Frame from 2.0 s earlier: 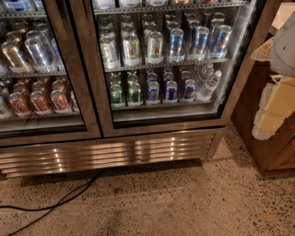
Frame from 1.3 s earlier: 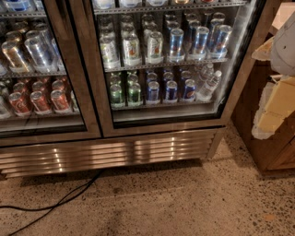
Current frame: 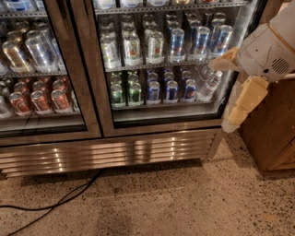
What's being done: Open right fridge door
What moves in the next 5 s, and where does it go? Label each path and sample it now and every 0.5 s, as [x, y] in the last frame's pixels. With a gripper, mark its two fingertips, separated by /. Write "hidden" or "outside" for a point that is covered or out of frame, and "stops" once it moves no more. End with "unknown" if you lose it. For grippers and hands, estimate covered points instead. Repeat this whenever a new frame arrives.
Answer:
steel-framed glass fridge door: [171, 64] [171, 64] [171, 64] [171, 64] [171, 64] [171, 64] [171, 64] [176, 65] [190, 69] stops
robot gripper: [209, 66]/[226, 130] [183, 64]/[213, 127] [165, 55]/[211, 124] [156, 44]/[202, 116] [156, 48]/[198, 117] [163, 53]/[194, 120] [164, 54]/[192, 121] [144, 40]/[164, 91] [143, 39]/[164, 91] [145, 37]/[161, 89] [145, 35]/[157, 87]

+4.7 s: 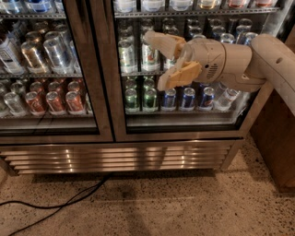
steel-framed glass fridge door: [190, 69] [190, 69] [190, 69] [190, 69] [190, 69] [190, 69] [200, 73] [209, 77] stops
robot gripper: [146, 36]/[160, 88] [145, 35]/[156, 86] [144, 33]/[152, 84] [142, 31]/[149, 82] [140, 29]/[146, 80] [136, 29]/[147, 80] [135, 29]/[147, 80] [135, 28]/[147, 80] [139, 28]/[145, 79] [141, 28]/[144, 79] [146, 27]/[144, 78]

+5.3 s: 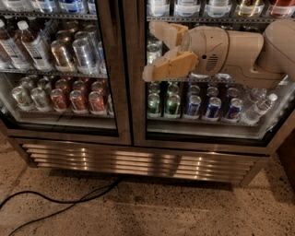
steel-framed glass fridge door: [209, 77] [209, 77] [210, 78] [211, 81] [212, 83] [224, 92] [228, 94] [228, 94] [227, 91] [225, 86] [223, 82]
robot gripper: [150, 27]/[144, 78] [156, 26]/[146, 78] [159, 26]/[146, 77] [159, 25]/[145, 77] [160, 25]/[143, 77] [165, 25]/[145, 75] [166, 25]/[141, 66] [165, 25]/[142, 52] [162, 26]/[144, 45] [158, 27]/[146, 42] [158, 27]/[147, 41]

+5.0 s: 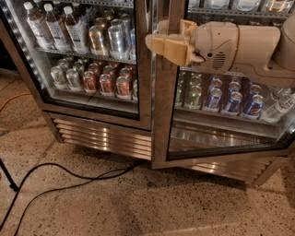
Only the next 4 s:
steel-framed glass fridge door: [223, 82] [173, 81] [104, 86] [104, 86] [104, 86] [105, 87] [132, 87] [173, 86] [213, 85]
robot gripper: [158, 27]/[147, 41] [146, 38]/[142, 45] [141, 43]/[140, 47] [138, 52]/[137, 56] [131, 78]/[130, 83] [123, 102]/[122, 106] [118, 113]/[117, 118] [116, 118]/[115, 123] [114, 123]/[112, 128]

